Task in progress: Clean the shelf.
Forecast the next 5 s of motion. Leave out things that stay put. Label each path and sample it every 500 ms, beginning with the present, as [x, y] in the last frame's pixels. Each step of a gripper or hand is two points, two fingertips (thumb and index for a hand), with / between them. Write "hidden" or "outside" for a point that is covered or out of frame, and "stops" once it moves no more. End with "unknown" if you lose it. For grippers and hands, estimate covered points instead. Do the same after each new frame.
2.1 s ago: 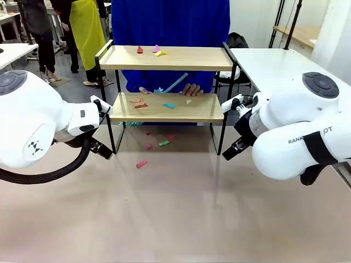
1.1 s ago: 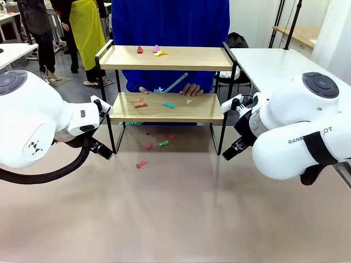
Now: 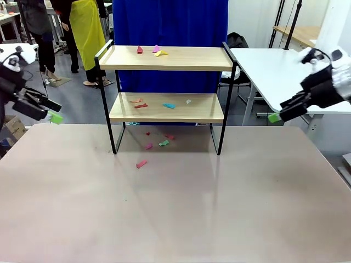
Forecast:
turquoise microfiber duster: [133, 115] [133, 115] [133, 115] [133, 115] [133, 115] [133, 115] [133, 115] [133, 115] [133, 115] [128, 112] [108, 92]
robot's left gripper: [63, 121]/[62, 109] [60, 125]/[61, 111] [59, 124]/[60, 111] [64, 118]/[69, 106] [57, 114]/[63, 100] [55, 111]/[62, 98] [46, 106]/[52, 93] [45, 109]/[52, 96] stops
robot's right gripper: [282, 107]/[271, 118] [284, 107]/[274, 118] [285, 105]/[274, 116] [284, 96]/[280, 106] [289, 103]/[288, 114] [294, 100]/[294, 110] [296, 97]/[297, 107] stops

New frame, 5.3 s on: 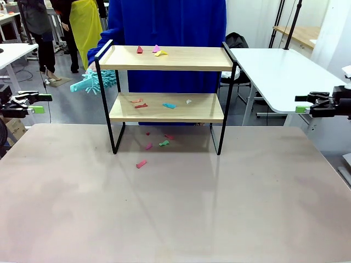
turquoise microfiber duster: [97, 81] [96, 85] [96, 90] [96, 93] [95, 89] [93, 85] [91, 83] [91, 83] [90, 84] stops
hand on the left: [93, 72]/[88, 77] [93, 78]/[86, 82] [93, 84]/[85, 88] [93, 87]/[84, 91] [93, 79]/[84, 84] [92, 74]/[83, 78] [89, 71]/[80, 76] [88, 72]/[79, 76] [88, 73]/[78, 78] stops
robot's left gripper: [45, 110]/[53, 98] [45, 110]/[53, 98] [45, 110]/[53, 98] [45, 110]/[53, 98] [42, 101]/[48, 90] [41, 73]/[37, 67] [58, 73]/[48, 71] [59, 74]/[47, 72] [84, 84]/[63, 77] [88, 97]/[67, 91] [84, 98]/[79, 96]

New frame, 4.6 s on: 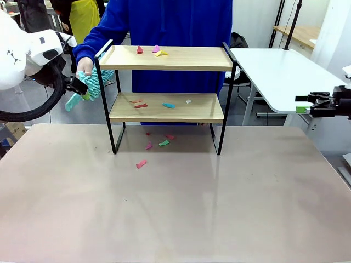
turquoise microfiber duster: [90, 85] [92, 86] [93, 86] [94, 87] [94, 87] [73, 95] [40, 109] [22, 124] [28, 138] [29, 142] [29, 142]
hand on the left: [88, 75]/[78, 79] [90, 76]/[80, 79] [92, 76]/[83, 79] outside outside outside outside outside outside outside [171, 38]/[179, 35]
robot's left gripper: [88, 97]/[68, 91] [87, 100]/[75, 96] [80, 100]/[77, 99] [79, 100]/[76, 99] [80, 101]/[77, 101] [62, 106]/[59, 105] outside outside outside outside outside

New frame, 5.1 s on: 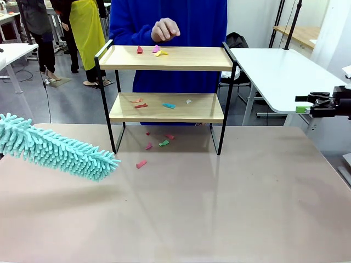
turquoise microfiber duster: [29, 142] [29, 142] [29, 142] [29, 142] [46, 130] [86, 92] [126, 51] [143, 45] [184, 35] [211, 25] [216, 42]
hand on the left: [171, 38]/[179, 35] [173, 47]/[180, 48] [174, 47]/[180, 48] [174, 47]/[180, 48] [174, 47]/[180, 48] outside outside outside outside outside outside
robot's left gripper: outside outside outside outside outside [6, 97]/[10, 94] [88, 62]/[86, 60] [87, 62]/[85, 60] [163, 54]/[158, 53] [209, 39]/[202, 38] [218, 47]/[212, 48]

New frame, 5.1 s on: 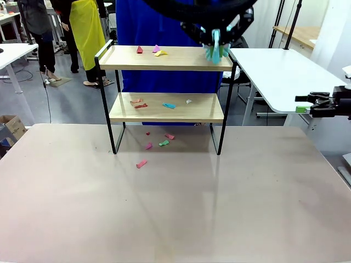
turquoise microfiber duster: [217, 45] [199, 49] [181, 53] [163, 57] [130, 50] [96, 43] [101, 15] [106, 26] [92, 67] [86, 139] [83, 163]
red paper scrap: [140, 50] [140, 50] [140, 50] [140, 50] [112, 90] [85, 130] [80, 138] [80, 138] [80, 138] hidden [80, 138]
purple paper scrap: [156, 49] hidden hidden hidden hidden [83, 139] [83, 139] [83, 139] [83, 139] hidden [83, 139]
yellow paper scrap: [161, 53] [156, 54] [152, 54] [148, 54] [138, 81] [129, 108] [127, 113] stops
robot's left gripper: [220, 53]/[215, 53] [218, 69]/[213, 69] [210, 70]/[205, 70] [166, 69]/[161, 69] [103, 65]/[98, 65] [88, 52]/[83, 51] [94, 30]/[88, 28] [80, 31]/[75, 30] [18, 63]/[18, 59] [29, 137]/[30, 133] [28, 158]/[28, 154]

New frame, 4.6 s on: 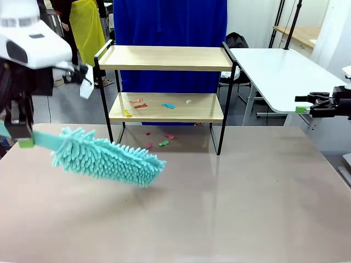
turquoise microfiber duster: [85, 154] [82, 165] [82, 165] [82, 165] [82, 164] [82, 164] [85, 163] [93, 161] [116, 148] [150, 128] [177, 112]
robot's left gripper: [28, 146]/[29, 142] [28, 158]/[29, 154] [28, 157]/[29, 153] [28, 157]/[28, 153] [28, 157]/[28, 153] [28, 157]/[28, 153] [28, 157]/[28, 153] [29, 157]/[30, 153] [79, 152]/[78, 149] [134, 141]/[131, 140] [158, 130]/[154, 130]

